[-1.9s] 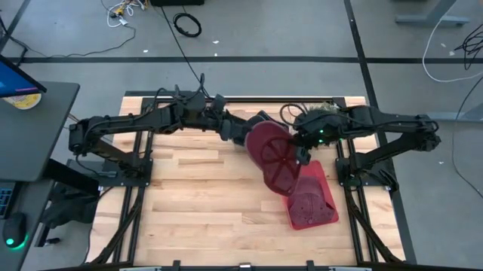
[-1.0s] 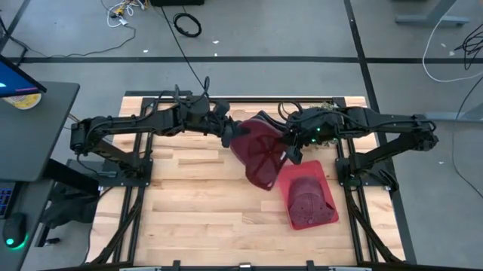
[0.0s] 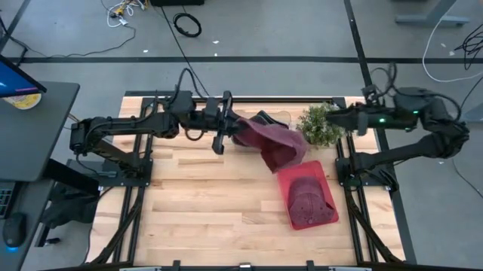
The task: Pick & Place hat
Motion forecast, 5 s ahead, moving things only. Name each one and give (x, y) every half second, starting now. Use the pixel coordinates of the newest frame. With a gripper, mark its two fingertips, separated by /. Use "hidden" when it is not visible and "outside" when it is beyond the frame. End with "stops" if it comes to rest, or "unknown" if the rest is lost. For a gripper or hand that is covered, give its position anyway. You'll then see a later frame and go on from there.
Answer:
maroon baseball cap: (274, 142) (277, 114) (279, 130) (279, 140) (277, 149) (275, 153) (276, 151) (280, 137) (286, 133) (302, 135) (306, 137)
robot's left gripper: (253, 123)/(253, 124) (245, 114)/(245, 115) (247, 129)/(247, 130) (252, 144)/(252, 145) (252, 150)/(252, 150) (251, 153)/(251, 154) (253, 152)/(253, 153) (252, 123)/(254, 129) (245, 109)/(252, 125) (245, 119)/(251, 137) (237, 121)/(243, 138)
robot's right gripper: (324, 119)/(325, 115) (330, 127)/(332, 130) (313, 115)/(303, 126) (309, 114)/(296, 129) (310, 119)/(301, 132) (294, 126)/(287, 140) (292, 129)/(291, 130) (300, 124)/(300, 125) (309, 120)/(309, 121) (319, 115)/(319, 115) (314, 125)/(313, 125)

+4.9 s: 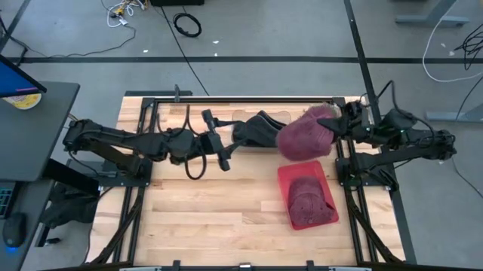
maroon baseball cap: (306, 135) (303, 145) (297, 158) (294, 183) (306, 177) (311, 176) (309, 182) (308, 185) (306, 187) (305, 190) (303, 190)
robot's left gripper: (240, 121)/(246, 139) (224, 109)/(230, 126) (222, 104)/(228, 120) (224, 105)/(228, 121) (224, 107)/(228, 124) stops
robot's right gripper: (317, 120)/(317, 120) (308, 133)/(308, 133) (305, 142)/(305, 142) (296, 173)/(296, 173) (303, 164)/(303, 164) (315, 166)/(315, 166) (310, 167)/(310, 167) (304, 170)/(305, 170) (305, 166)/(305, 166) (298, 177)/(299, 177) (302, 184)/(302, 184)

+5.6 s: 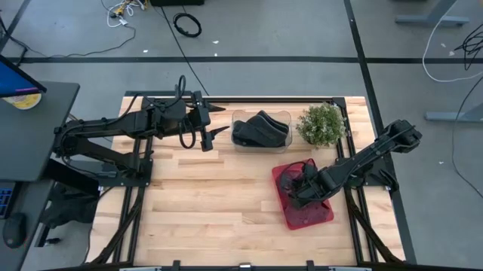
robot's left gripper: (226, 110)/(229, 126) (226, 110)/(229, 127) (226, 110)/(229, 126) (226, 111)/(229, 128) (225, 110)/(229, 127) (236, 131)/(233, 148) (222, 138)/(217, 154) (188, 135)/(184, 151) (178, 140)/(175, 155) (176, 143)/(174, 158) (187, 151)/(186, 165)
robot's right gripper: (293, 189)/(293, 189) (291, 193)/(299, 196) (298, 195)/(313, 199) (307, 186)/(316, 190) (313, 165)/(313, 166) (322, 151)/(322, 151) (326, 148)/(327, 147) stops

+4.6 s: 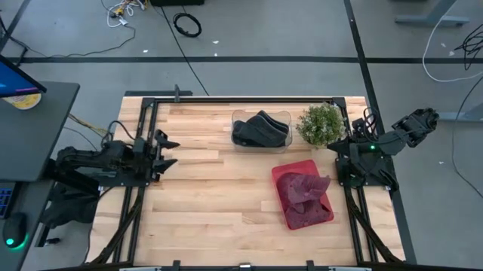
robot's left gripper: (180, 145)/(177, 160) (188, 153)/(187, 166) stops
robot's right gripper: (326, 148)/(327, 147) (327, 148)/(327, 148) (327, 147)/(327, 146) (334, 129)/(334, 129) (328, 134)/(328, 134) (323, 141)/(323, 141) (322, 136)/(322, 136) (319, 138)/(319, 138) (317, 142)/(317, 142) (302, 156)/(302, 156) (302, 158)/(302, 157)

